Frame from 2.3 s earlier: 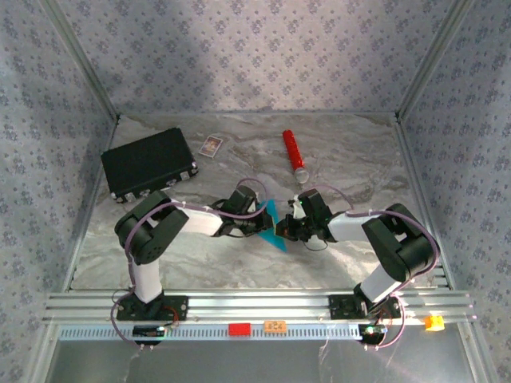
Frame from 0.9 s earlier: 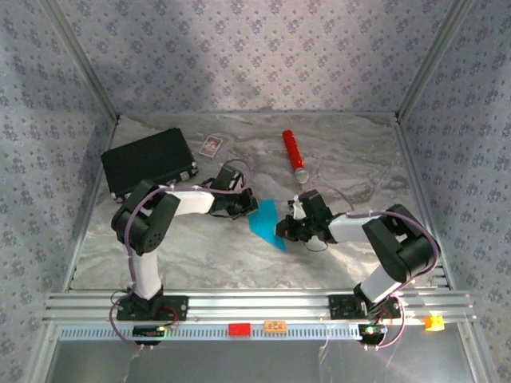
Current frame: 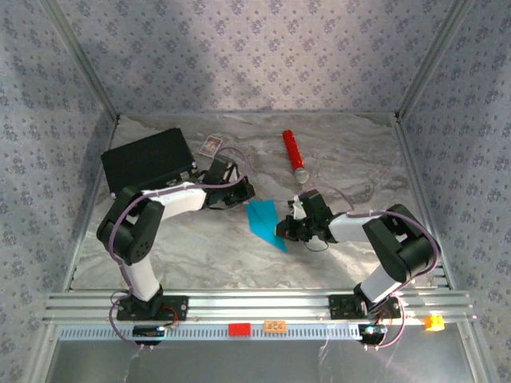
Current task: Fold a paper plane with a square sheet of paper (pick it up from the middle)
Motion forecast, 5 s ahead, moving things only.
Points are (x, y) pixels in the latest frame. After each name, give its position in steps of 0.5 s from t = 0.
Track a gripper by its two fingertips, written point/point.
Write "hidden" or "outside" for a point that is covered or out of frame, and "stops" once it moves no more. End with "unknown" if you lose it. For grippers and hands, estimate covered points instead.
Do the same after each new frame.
robot's left gripper: (254, 195)/(254, 195) (262, 209)/(262, 209) stops
robot's right gripper: (276, 234)/(276, 234) (277, 235)/(277, 235) (265, 224)/(266, 224) (269, 231)/(269, 231) (281, 244)/(282, 244) (290, 252)/(290, 252) (291, 253)/(294, 254) (286, 252)/(291, 254) (284, 246)/(288, 248) (282, 238)/(287, 241) (282, 237)/(286, 239)

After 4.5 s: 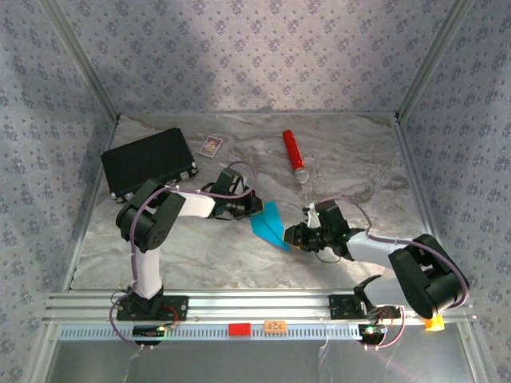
folded blue paper: (269, 223) (269, 223) (270, 221) (273, 210) (281, 198) (283, 205) (279, 218) (275, 220) stops
robot's left gripper: (262, 209)/(262, 209) (262, 209)/(262, 209) (258, 210)/(263, 207) (251, 198)/(258, 195) (231, 196)/(242, 193) (219, 197)/(232, 192) (212, 197)/(226, 192) (212, 199)/(226, 194) (216, 203)/(229, 197) stops
robot's right gripper: (282, 238)/(287, 241) (282, 237)/(286, 239) (284, 237)/(285, 238) (287, 225)/(288, 225) (292, 221)/(293, 221) (304, 221)/(304, 221) (282, 238)/(285, 237) (276, 232)/(286, 228) (289, 224)/(299, 225) (296, 224)/(306, 227) (296, 220)/(303, 222)

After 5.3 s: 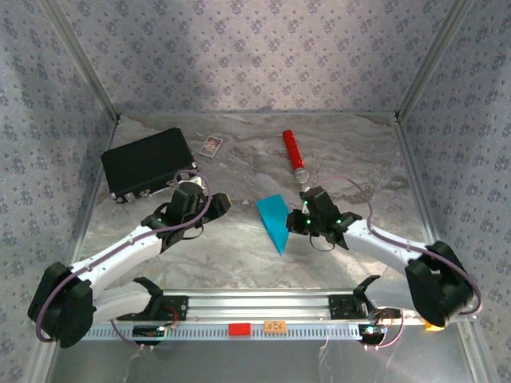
robot's left gripper: (217, 206)/(227, 201) (223, 209)/(230, 206) (232, 211)/(234, 210) (262, 210)/(262, 210) (266, 218)/(266, 218) (265, 224)/(265, 224) stops
robot's right gripper: (288, 222)/(289, 222) (278, 232)/(278, 232) (268, 231)/(268, 231) (285, 216)/(286, 217) (285, 221)/(288, 223) (285, 220)/(292, 225) (283, 223)/(290, 228) (281, 224)/(286, 228) (279, 221)/(285, 225) (279, 218)/(283, 221) (280, 220)/(281, 221)

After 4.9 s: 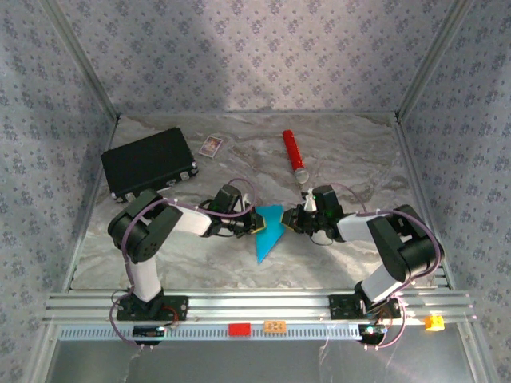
folded blue paper: (268, 228) (269, 228) (270, 228) (269, 228) (270, 228) (270, 227) (275, 222) stops
robot's left gripper: (265, 226)/(265, 226) (263, 220)/(264, 219) (262, 222)/(262, 222) (263, 222)/(263, 222) (263, 222)/(263, 222) (262, 222)/(263, 222) (258, 214)/(262, 212) (267, 226)/(270, 225) (265, 231)/(265, 231) (264, 231)/(266, 231) (265, 231)/(275, 234)

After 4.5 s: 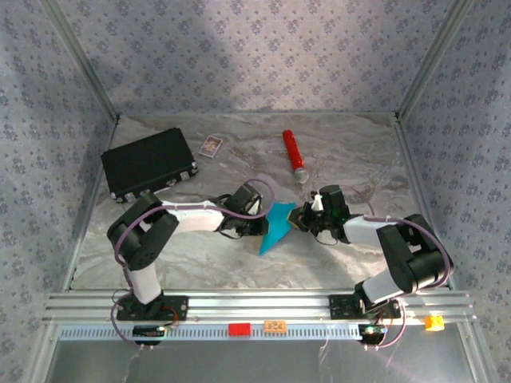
robot's left gripper: (264, 231)/(266, 231) (265, 231)/(275, 233) (268, 235)/(279, 242) (267, 235)/(275, 242) (265, 236)/(272, 241) (267, 237)/(270, 240) (269, 238)/(269, 238) (269, 241)/(269, 241) (272, 241)/(272, 241) stops
robot's right gripper: (287, 218)/(288, 219) (287, 215)/(287, 216) (288, 214)/(288, 214) (288, 213)/(288, 214) (287, 213)/(288, 214) (287, 213)/(288, 213) (287, 212)/(289, 213) (296, 208)/(300, 213) (299, 211)/(303, 217) (298, 212)/(301, 215) (289, 215)/(291, 216)

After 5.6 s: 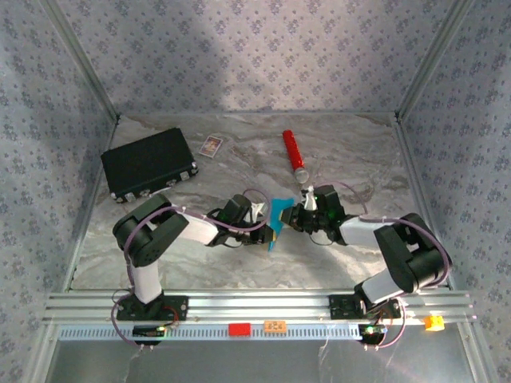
robot's left gripper: (275, 239)/(275, 239) (274, 238)/(274, 238) (274, 238)/(274, 238) (273, 237)/(273, 237) (273, 237)/(273, 237) (273, 237)/(274, 237) (272, 239)/(272, 239) (272, 241)/(272, 241) (270, 245)/(270, 245) (269, 248)/(269, 248) (266, 252)/(267, 252)

